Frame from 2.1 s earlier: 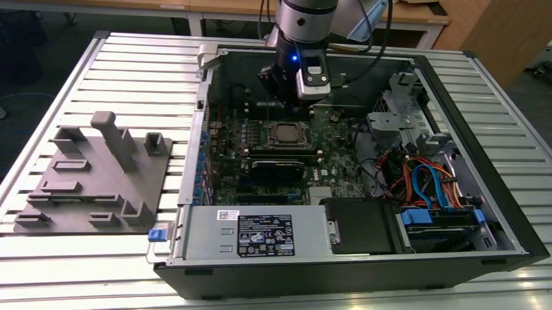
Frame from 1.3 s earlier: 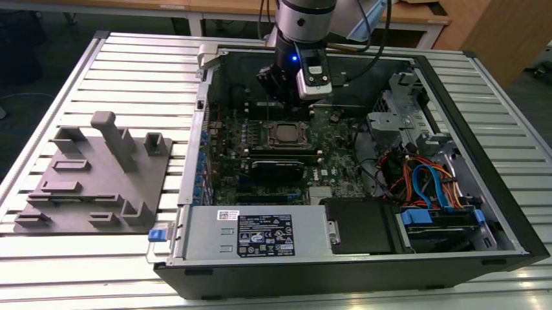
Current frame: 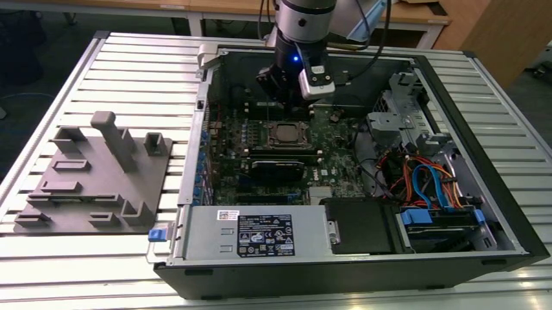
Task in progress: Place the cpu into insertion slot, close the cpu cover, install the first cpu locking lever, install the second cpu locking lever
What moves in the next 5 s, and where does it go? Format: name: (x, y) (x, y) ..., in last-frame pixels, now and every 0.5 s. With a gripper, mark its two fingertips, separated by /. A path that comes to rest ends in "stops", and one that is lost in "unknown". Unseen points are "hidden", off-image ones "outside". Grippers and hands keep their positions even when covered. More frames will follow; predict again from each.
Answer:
gripper: (286, 123)/(286, 123) (285, 123)/(285, 123) (283, 123)/(283, 123) (282, 124)/(282, 124) (282, 124)/(282, 124) (277, 124)/(277, 124) (276, 124)/(276, 124) (275, 124)/(275, 124) (275, 124)/(275, 124) (273, 124)/(273, 124) (266, 124)/(266, 124)

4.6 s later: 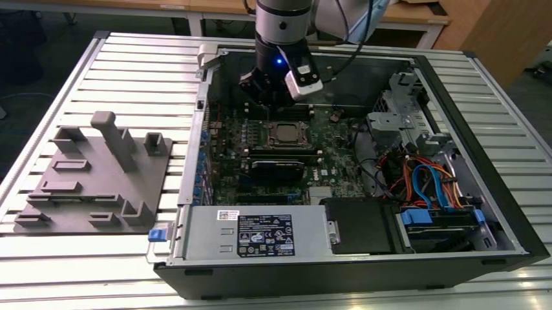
metal cpu locking lever: (267, 110) (267, 110) (267, 110) (267, 110) (267, 110) (267, 110) (267, 110) (269, 111) (273, 112) (277, 113) (281, 114)
gripper: (272, 124)/(272, 124) (265, 124)/(265, 124) (263, 122)/(263, 122) (262, 118)/(262, 118) (261, 114)/(261, 114) (261, 113)/(261, 113) (261, 111)/(261, 111) (263, 111)/(263, 111) (267, 110)/(267, 110) stops

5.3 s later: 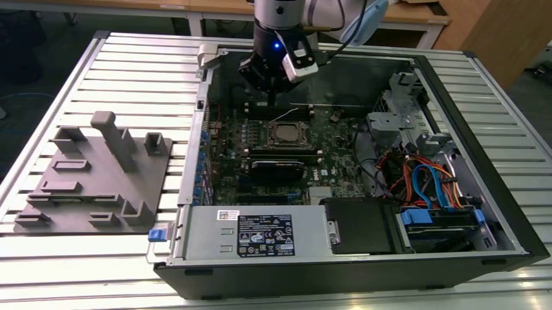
gripper: (270, 110)/(270, 110) (270, 110)/(270, 110) (270, 109)/(270, 109) (271, 109)/(271, 109) (273, 110)/(273, 110) (274, 112)/(274, 112) (275, 112)/(274, 112) (275, 114)/(275, 114) (276, 114)/(276, 114) (279, 115)/(279, 115) (282, 116)/(282, 116)

